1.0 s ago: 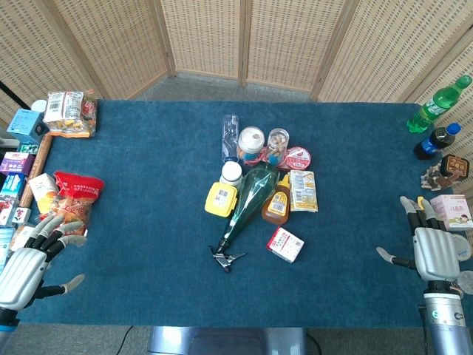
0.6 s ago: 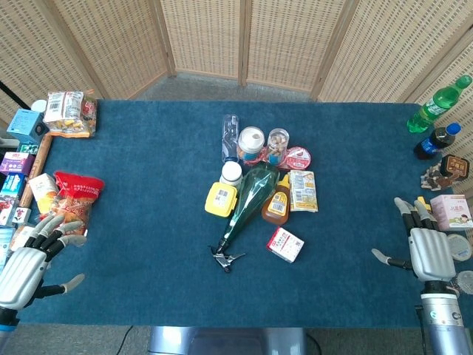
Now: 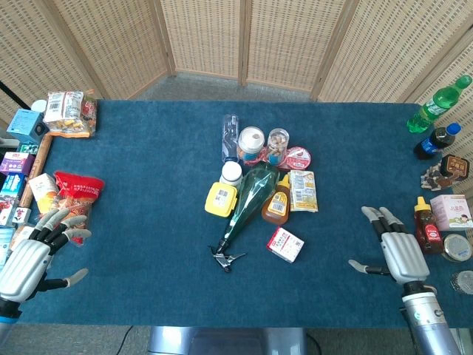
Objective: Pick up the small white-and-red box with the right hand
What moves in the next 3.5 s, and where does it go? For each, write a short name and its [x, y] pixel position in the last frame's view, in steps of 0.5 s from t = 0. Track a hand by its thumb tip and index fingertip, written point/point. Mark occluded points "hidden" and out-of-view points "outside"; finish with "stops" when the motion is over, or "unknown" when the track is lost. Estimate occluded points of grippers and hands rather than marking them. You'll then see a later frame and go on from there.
small white-and-red box: [285, 244] [285, 244] [285, 244] [285, 244] [285, 244] [287, 243] [294, 236] [306, 220]
left hand: [87, 270]/[91, 234] [90, 269]/[95, 233] [89, 269]/[94, 233] [88, 269]/[92, 233] [83, 269]/[86, 233] [79, 271]/[81, 234] stops
right hand: [349, 261]/[363, 208] [319, 267]/[327, 213] [295, 268]/[299, 216] [287, 272]/[290, 221] [281, 269]/[285, 219] [280, 261]/[286, 219] [288, 249]/[296, 216] [300, 233]/[309, 200]

